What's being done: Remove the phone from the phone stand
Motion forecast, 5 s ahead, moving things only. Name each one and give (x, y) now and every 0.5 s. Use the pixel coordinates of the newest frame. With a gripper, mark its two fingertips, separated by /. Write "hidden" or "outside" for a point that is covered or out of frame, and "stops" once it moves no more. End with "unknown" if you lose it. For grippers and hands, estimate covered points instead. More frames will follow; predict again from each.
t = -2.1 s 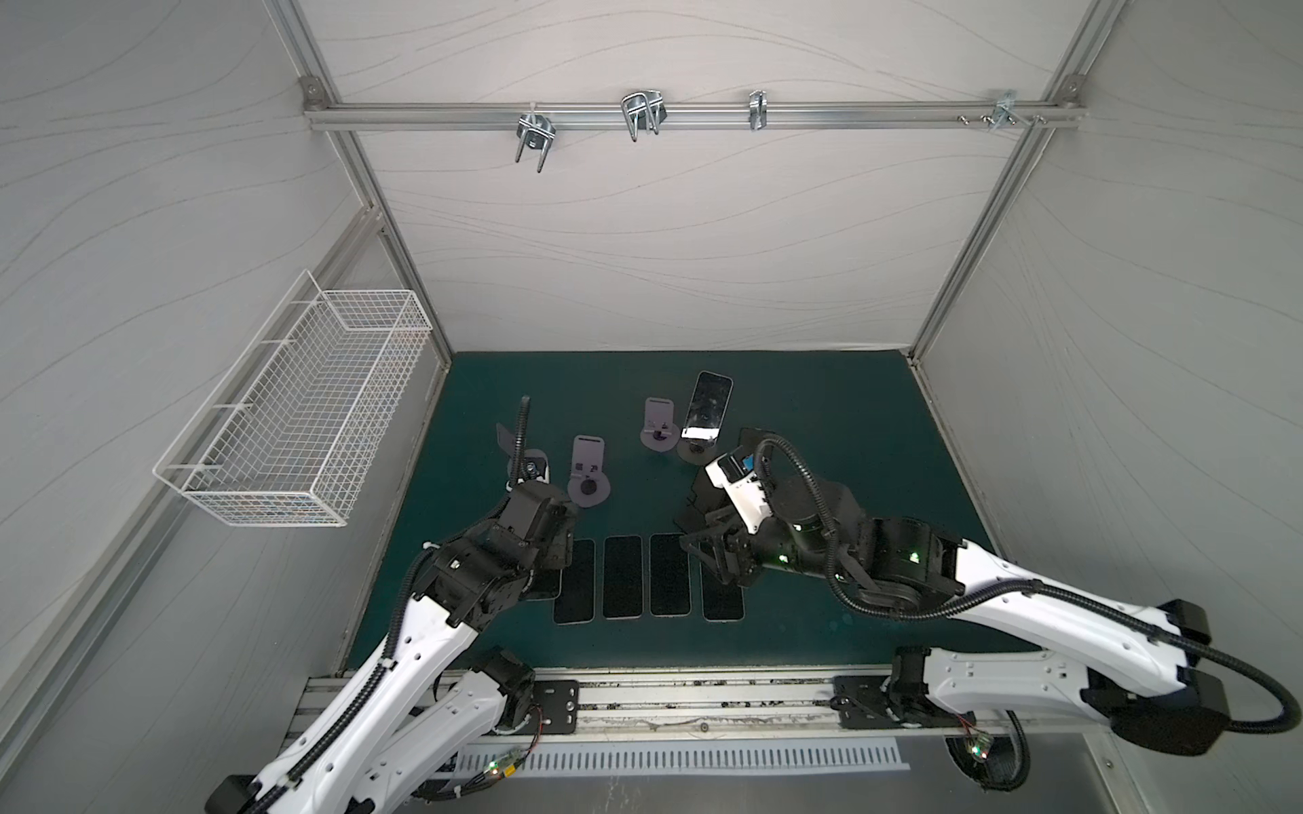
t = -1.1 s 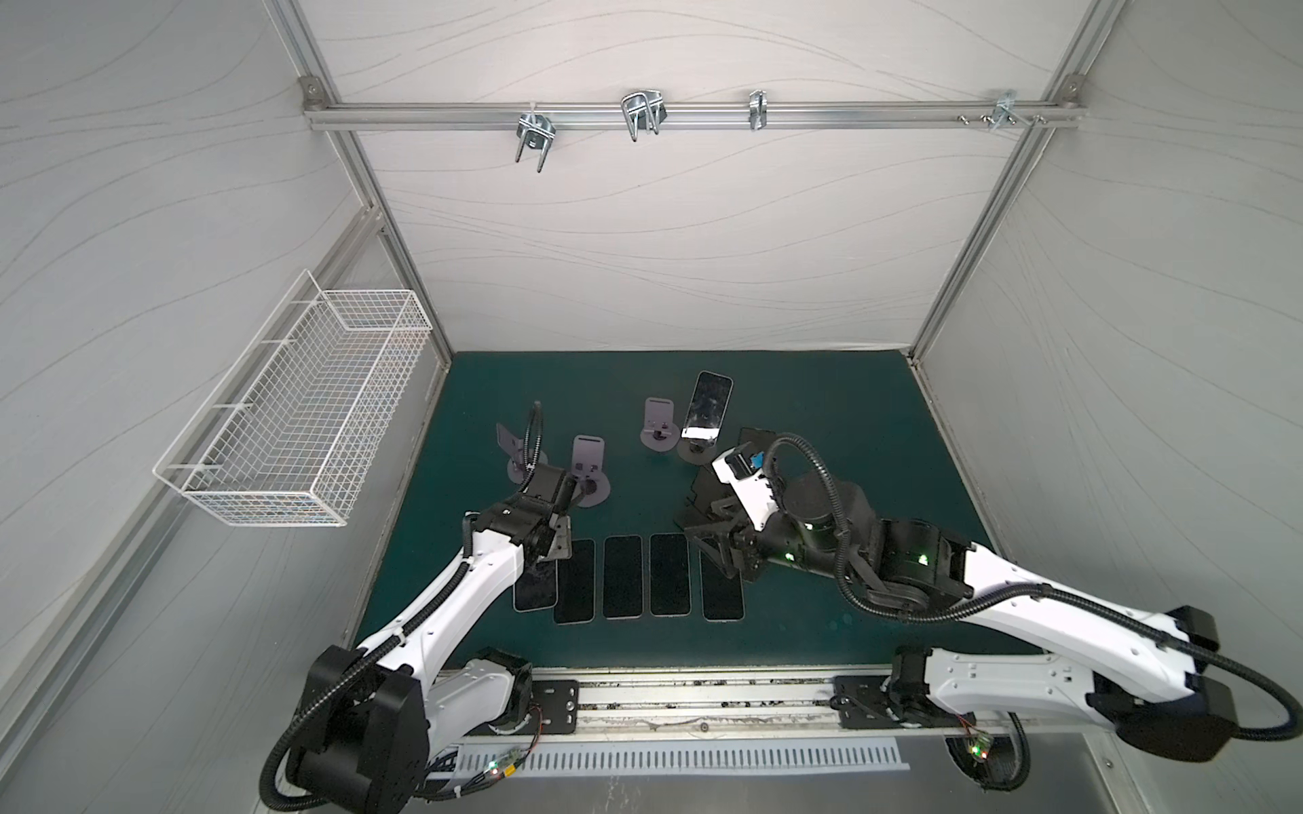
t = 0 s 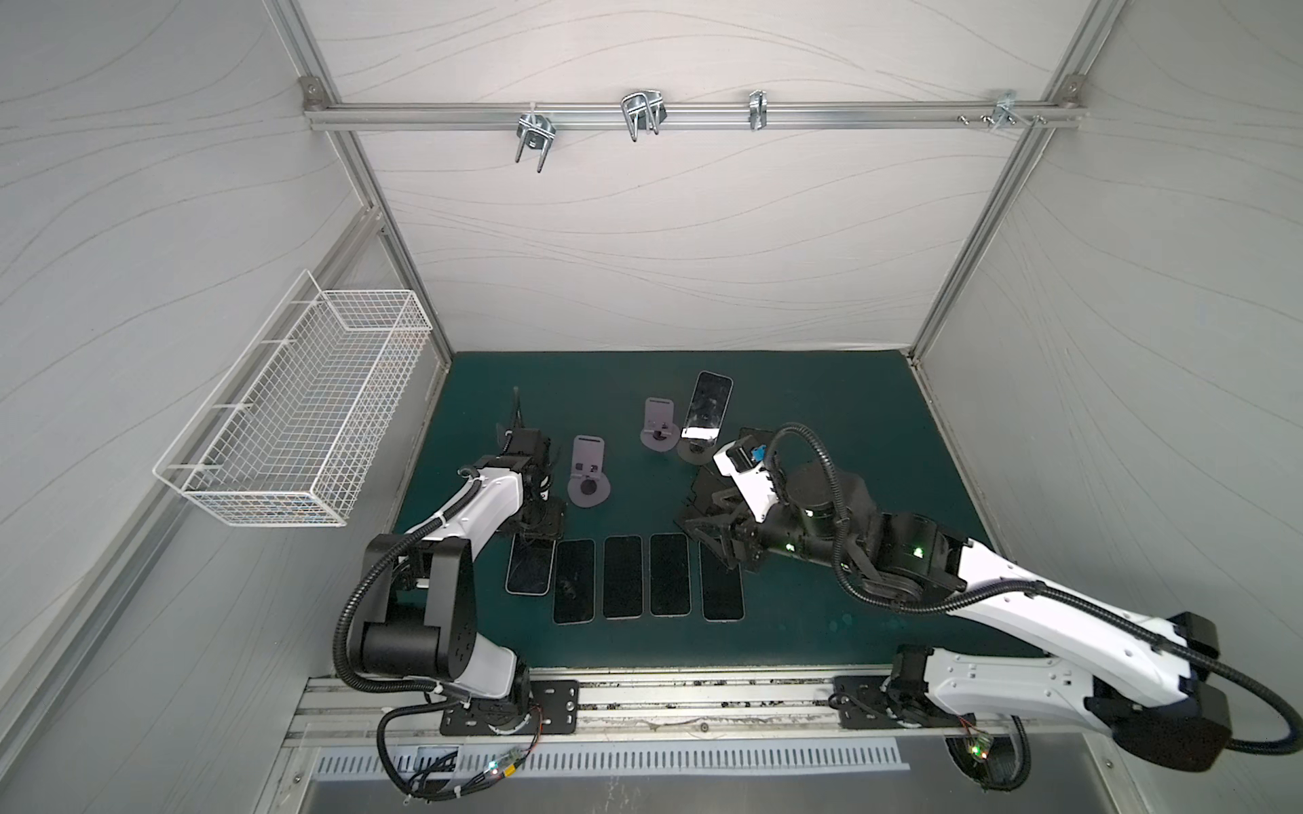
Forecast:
left gripper: (511, 535)/(558, 537) (510, 534)/(557, 536) (509, 533)/(556, 535) (509, 533)/(556, 535) (509, 533)/(557, 535) (508, 532)/(558, 535) (507, 531)/(560, 535) (501, 508)/(556, 512) (513, 484)/(550, 488) (550, 533)/(592, 521) (571, 531)/(613, 507)
right gripper: (682, 525)/(725, 562) (685, 525)/(729, 562) (689, 525)/(734, 562) (696, 525)/(741, 562) (700, 524)/(744, 561) (704, 520)/(748, 558) (708, 517)/(751, 556) (706, 510)/(748, 548) (706, 490)/(745, 529) (692, 446)/(729, 466) (688, 425)/(724, 440)

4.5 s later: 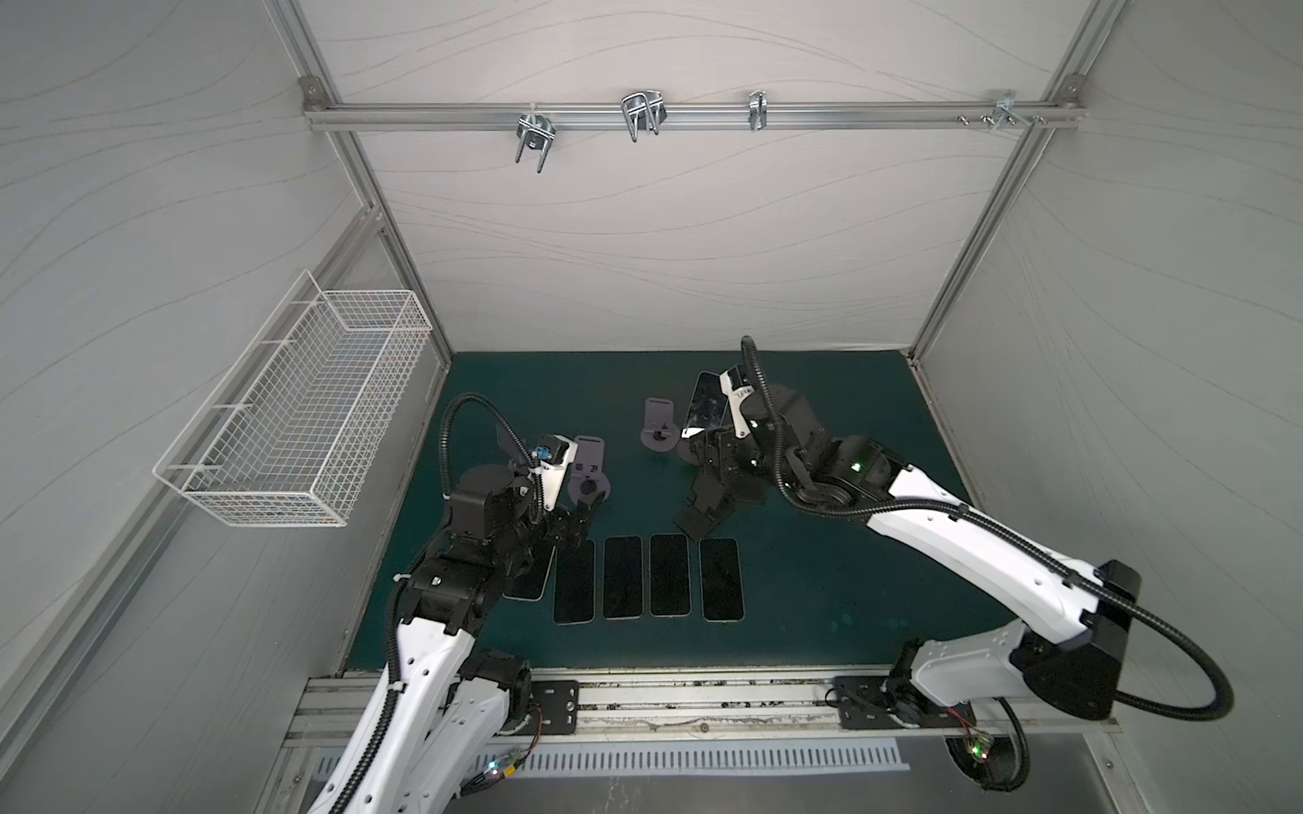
left gripper: (550, 533)/(592, 521) (571, 531)/(613, 507) (592, 529)/(633, 492) (602, 532)/(643, 497) (611, 535)/(652, 501) (619, 537)/(660, 504) stops
right gripper: (692, 446)/(729, 466) (688, 425)/(724, 440) (684, 405)/(719, 413) (684, 402)/(722, 409) stops

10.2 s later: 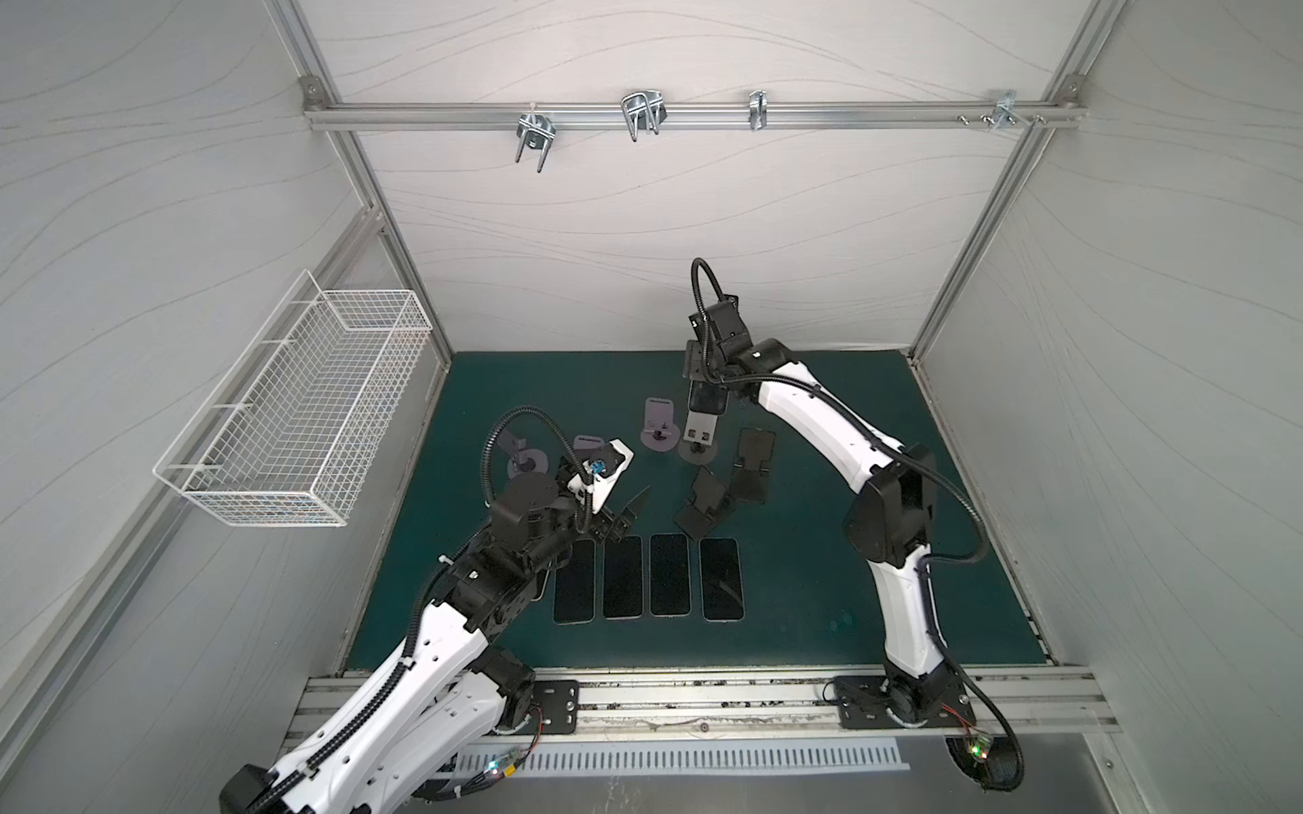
glossy black phone: (706, 379) (747, 385) (802, 429) (840, 508) (843, 526) (837, 561) (822, 580) (802, 580) (789, 580) (776, 580) (771, 578)
left gripper: (617, 527)/(649, 486) (641, 511)/(680, 470) (713, 545)/(747, 509) (743, 570)/(787, 539) (772, 572)/(818, 541) (781, 587)/(828, 558) (778, 593)/(822, 564) (760, 593)/(800, 564) (750, 587)/(790, 555) (740, 582)/(779, 546) (734, 575)/(771, 536)
right gripper: (686, 374)/(729, 379) (725, 374)/(772, 379) (780, 421)/(827, 423) (814, 496)/(867, 498) (818, 514)/(869, 516) (813, 543)/(864, 545) (798, 557)/(849, 559) (777, 556)/(828, 558) (765, 558)/(813, 560) (753, 561)/(799, 561) (748, 560)/(794, 560)

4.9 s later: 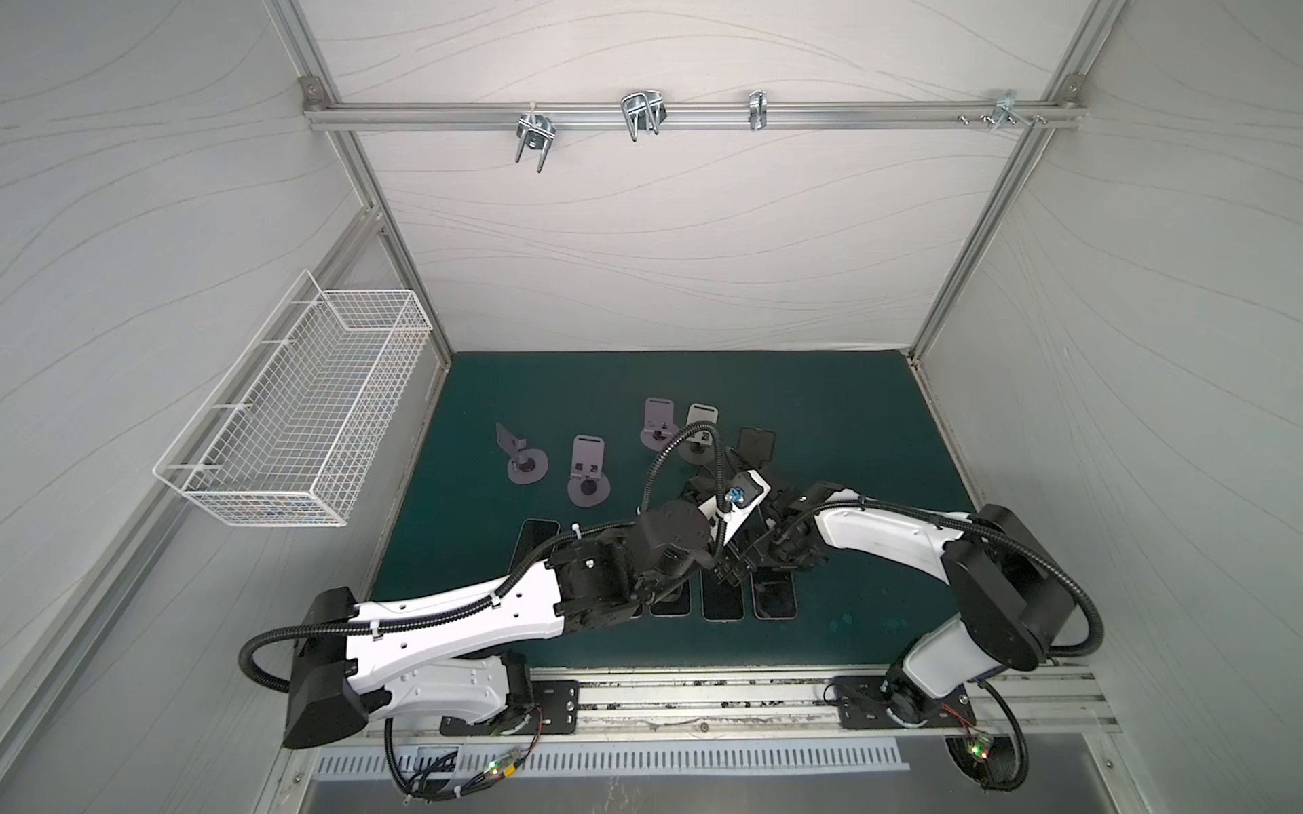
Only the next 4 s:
left gripper: (735, 576)/(772, 537) (731, 570)/(768, 529) (702, 545)/(726, 497) (590, 493)/(605, 445) (483, 516)/(515, 501) (503, 492)/(536, 488) (526, 489)/(555, 481) (542, 490)/(568, 478) (540, 490)/(566, 478)
right gripper: (749, 560)/(794, 560) (743, 560)/(794, 560) (748, 545)/(801, 547) (786, 518)/(829, 522) (830, 485)/(863, 494) (831, 480)/(861, 490) stops

